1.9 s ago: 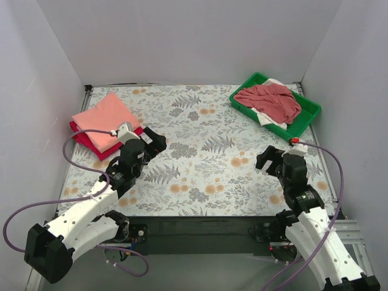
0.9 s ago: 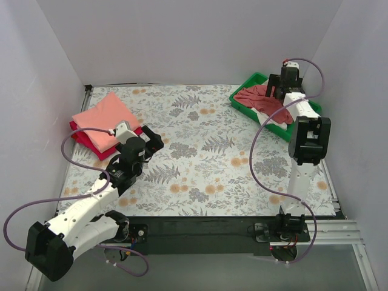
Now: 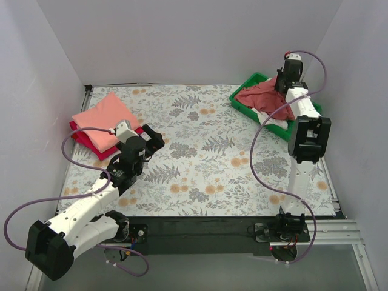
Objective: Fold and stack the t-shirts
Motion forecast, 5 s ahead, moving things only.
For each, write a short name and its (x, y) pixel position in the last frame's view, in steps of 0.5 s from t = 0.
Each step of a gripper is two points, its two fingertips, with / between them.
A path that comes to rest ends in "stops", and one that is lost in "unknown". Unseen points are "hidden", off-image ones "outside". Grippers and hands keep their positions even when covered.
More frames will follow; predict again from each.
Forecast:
dusty red t-shirt: (269, 99) (276, 81) (261, 92) (224, 142) (223, 154) (225, 152) (224, 151) (213, 155) (200, 159) stops
robot's left gripper: (142, 145)/(160, 134) (143, 144)/(160, 133) (149, 144)/(166, 135) (148, 153)/(162, 143) (161, 176)/(177, 167) (174, 185)/(191, 178) (197, 175)/(200, 174) (179, 176)/(180, 175) (158, 183)/(159, 182) stops
robot's right gripper: (281, 86)/(281, 86) (301, 51)/(302, 51) (277, 46)/(278, 46) (233, 118)/(234, 118) (223, 128)/(236, 128) (242, 137)/(263, 141) (253, 155)/(271, 162) (248, 164)/(267, 170) (237, 165)/(254, 169) (236, 162)/(246, 166) (237, 161)/(237, 161)

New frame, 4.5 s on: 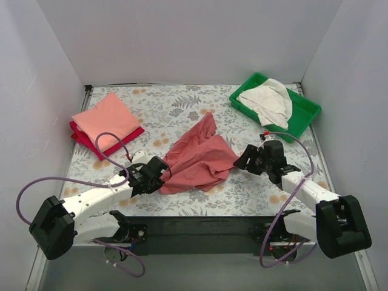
dusty red t-shirt: (199, 159) (200, 158) (208, 150) (193, 130) (196, 132) (199, 121) (198, 80) (192, 122) (190, 142) stops
robot's left gripper: (156, 185)/(158, 184) (157, 184)/(158, 184) (163, 147)/(164, 146) (134, 100)/(135, 99) (115, 73)/(115, 72) (147, 51)/(149, 50) (128, 40)/(129, 39) (133, 138)/(138, 134) (136, 151)/(148, 139) (159, 184)/(174, 173) (156, 213)/(169, 206)
robot's right gripper: (234, 163)/(243, 166) (237, 160)/(237, 160) (243, 124)/(243, 124) (274, 93)/(274, 93) (292, 85)/(292, 85) (257, 65)/(257, 65) (272, 54)/(272, 54) (238, 152)/(238, 152) (228, 150)/(244, 148) (228, 140)/(244, 137) (229, 141)/(245, 139)

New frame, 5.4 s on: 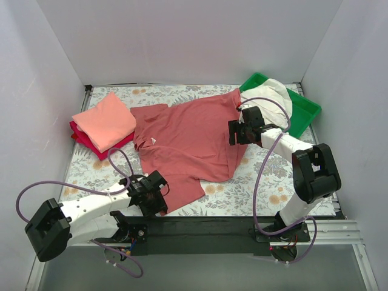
dusty red t-shirt: (188, 144) (188, 144) (188, 144) (188, 144) (188, 144) (193, 145) (198, 142) (203, 135) (205, 136) (195, 165) (200, 174)
robot's left gripper: (156, 217)/(165, 212) (164, 216)/(165, 216) (163, 216)/(164, 216) (163, 216)/(164, 216) (161, 213)/(162, 212) (160, 205)/(161, 205) (158, 187)/(159, 186) (134, 114)/(135, 113) (76, 78)/(76, 77) (45, 63)/(44, 63) (144, 74)/(145, 73)
robot's right gripper: (230, 141)/(245, 139) (232, 140)/(243, 139) (231, 137)/(239, 137) (235, 136)/(235, 136) (242, 139)/(242, 139) (264, 166)/(264, 166) (278, 167)/(278, 167) (306, 115)/(306, 115) (362, 89)/(362, 89) (384, 92)/(384, 92) (292, 92)/(292, 92)

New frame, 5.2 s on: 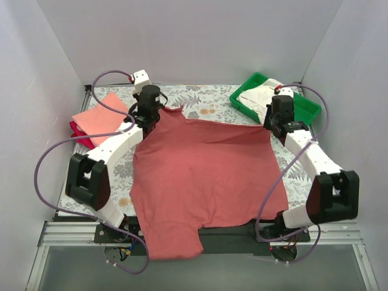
dusty red t-shirt: (201, 177) (202, 175) (202, 175) (202, 178) (203, 183) (204, 185) stops
robot's left gripper: (149, 97)/(150, 97) (152, 106)/(153, 106) (154, 113)/(155, 113) (152, 137)/(153, 136) (148, 152)/(149, 151) (148, 168)/(149, 167) (150, 182)/(151, 181) (148, 181)/(148, 180) (144, 194)/(151, 181) (145, 175)/(156, 159) (149, 168)/(161, 153)
robot's right gripper: (269, 122)/(269, 122) (263, 118)/(263, 118) (264, 118)/(264, 118) (268, 127)/(268, 127) (272, 131)/(272, 131) (271, 137)/(271, 137) (273, 148)/(273, 148) (274, 148)/(274, 148) (267, 149)/(279, 152) (226, 151)/(243, 146) (184, 184)/(192, 176)

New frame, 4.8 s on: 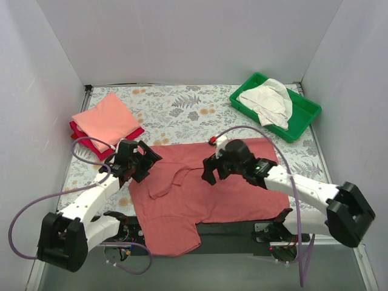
dusty red t-shirt: (204, 187) (204, 187) (204, 187) (204, 187) (204, 187) (204, 187) (203, 187) (203, 180) (203, 171) stops
robot's left gripper: (148, 172)/(160, 157) (148, 171)/(160, 156) (148, 172)/(160, 156) (147, 171)/(159, 156) (146, 172)/(158, 156) (143, 173)/(156, 158) (146, 162)/(161, 148) (150, 150)/(165, 137) (152, 136)/(166, 125) (152, 142)/(168, 131) (164, 187)/(185, 179)
robot's right gripper: (202, 176)/(215, 165) (179, 181)/(184, 175) (179, 183)/(181, 180) (182, 181)/(182, 181) (192, 184)/(192, 184) (194, 182)/(211, 172) (231, 150)/(250, 149) (239, 140)/(257, 141) (241, 134)/(258, 135) (245, 134)/(264, 135) (252, 155)/(271, 160)

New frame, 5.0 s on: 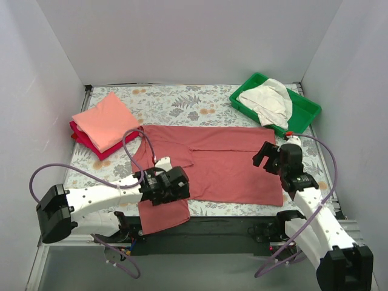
dusty red t-shirt: (202, 169) (202, 169) (202, 169) (202, 168) (202, 168) (203, 167) (203, 167) (204, 166) (205, 165) (205, 163) (206, 158)
robot's left gripper: (164, 200)/(186, 194) (149, 223)/(169, 221) (151, 229)/(164, 228) (154, 231)/(155, 231) (159, 228)/(160, 228) (162, 219)/(164, 219) (165, 213)/(167, 213) (164, 207)/(165, 207) (164, 199)/(165, 199) (164, 195)/(165, 195) (166, 178)/(167, 178)
robot's right gripper: (254, 157)/(272, 164) (254, 163)/(271, 170) (254, 163)/(271, 170) (257, 168)/(274, 176) (255, 179)/(270, 190) (256, 187)/(271, 198) (254, 192)/(267, 205) (256, 194)/(268, 205) (259, 197)/(265, 203) (262, 199)/(262, 199) (263, 177)/(263, 177)

